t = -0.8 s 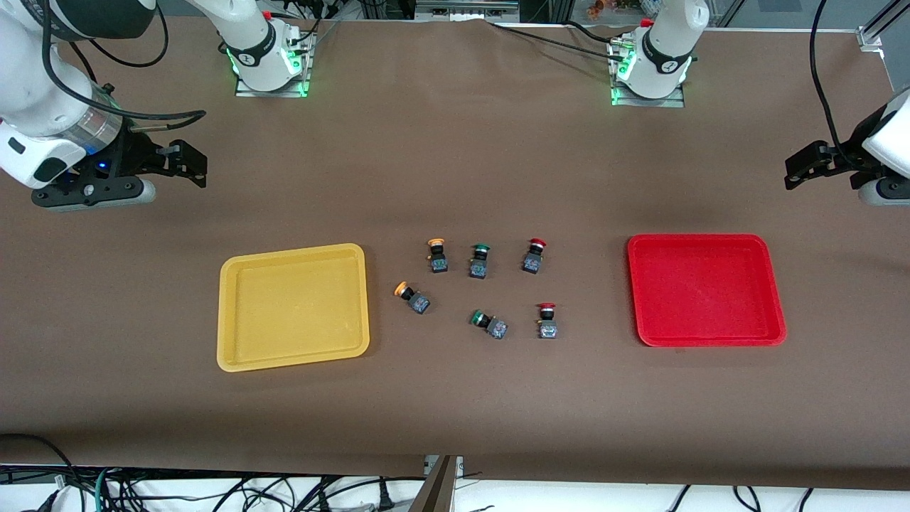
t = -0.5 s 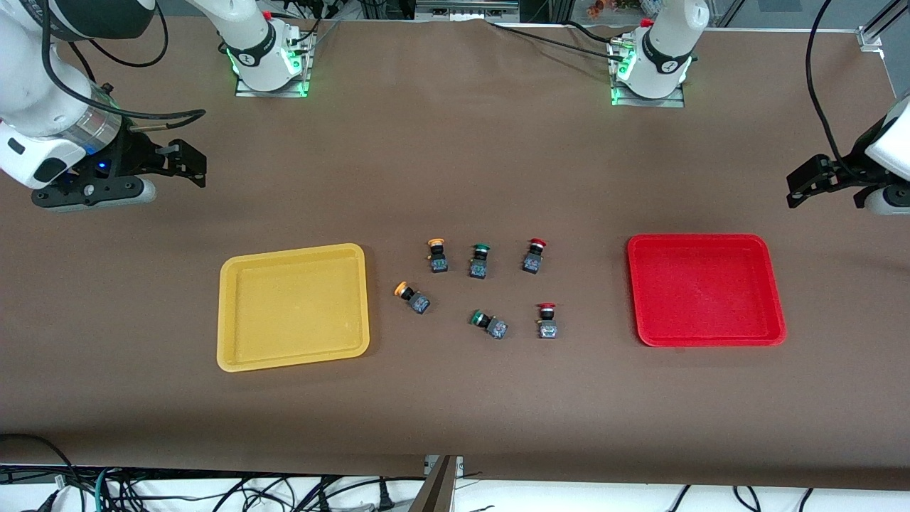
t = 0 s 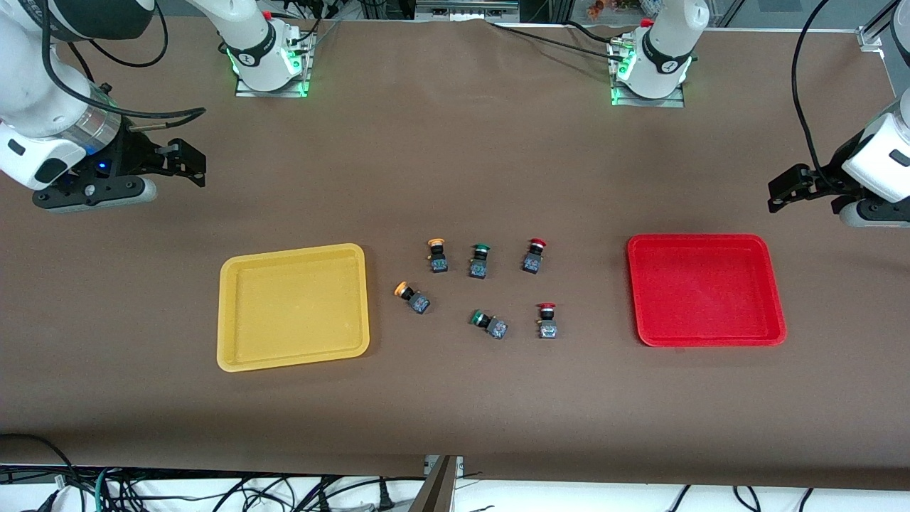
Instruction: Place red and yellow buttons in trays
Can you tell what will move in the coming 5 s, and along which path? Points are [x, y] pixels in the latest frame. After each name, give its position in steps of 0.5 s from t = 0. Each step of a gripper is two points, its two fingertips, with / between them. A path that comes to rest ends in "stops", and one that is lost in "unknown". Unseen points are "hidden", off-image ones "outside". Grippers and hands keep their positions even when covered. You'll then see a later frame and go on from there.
yellow push button: [412, 297] [412, 297] [412, 297] [412, 297] [412, 297] [395, 302] [355, 313] [315, 324] [306, 327] stops
robot's left gripper: [772, 207]/[831, 207] [655, 236]/[705, 241] [534, 286]/[573, 274] [517, 266]/[553, 259] [526, 265]/[552, 263] [540, 264]/[558, 263] [639, 274]/[660, 279] [674, 286]/[691, 295] [669, 306]/[686, 315] [668, 297]/[694, 311] [626, 303]/[669, 312]
robot's right gripper: [145, 190]/[201, 182] [158, 198]/[212, 185] [302, 242]/[343, 219] [394, 293]/[424, 268] [400, 307]/[425, 285] [385, 307]/[397, 296] [309, 322]/[321, 306] [349, 300]/[381, 275] [423, 255]/[459, 245] [420, 254]/[442, 248] [364, 265]/[377, 259]

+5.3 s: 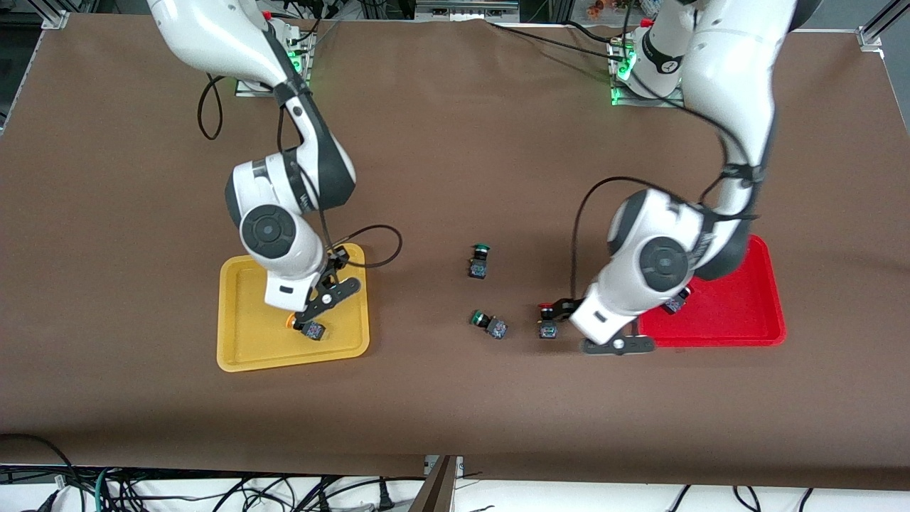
red push button: [547, 320] hidden hidden hidden hidden [715, 305] stops
robot's left gripper: [565, 316]/[607, 315] [533, 321]/[571, 322] [540, 319]/[558, 320] [655, 283]/[675, 290] [736, 291]/[752, 303] [722, 289]/[755, 316] [755, 233]/[797, 258] [779, 153]/[840, 166] [806, 158]/[872, 164] [808, 159]/[872, 162] [815, 168]/[878, 170]
robot's right gripper: [318, 282]/[333, 273] [292, 273]/[330, 254] [218, 201]/[270, 187] [178, 173]/[231, 162] [166, 176]/[220, 165] [137, 180]/[193, 172] [107, 178]/[165, 173] stops

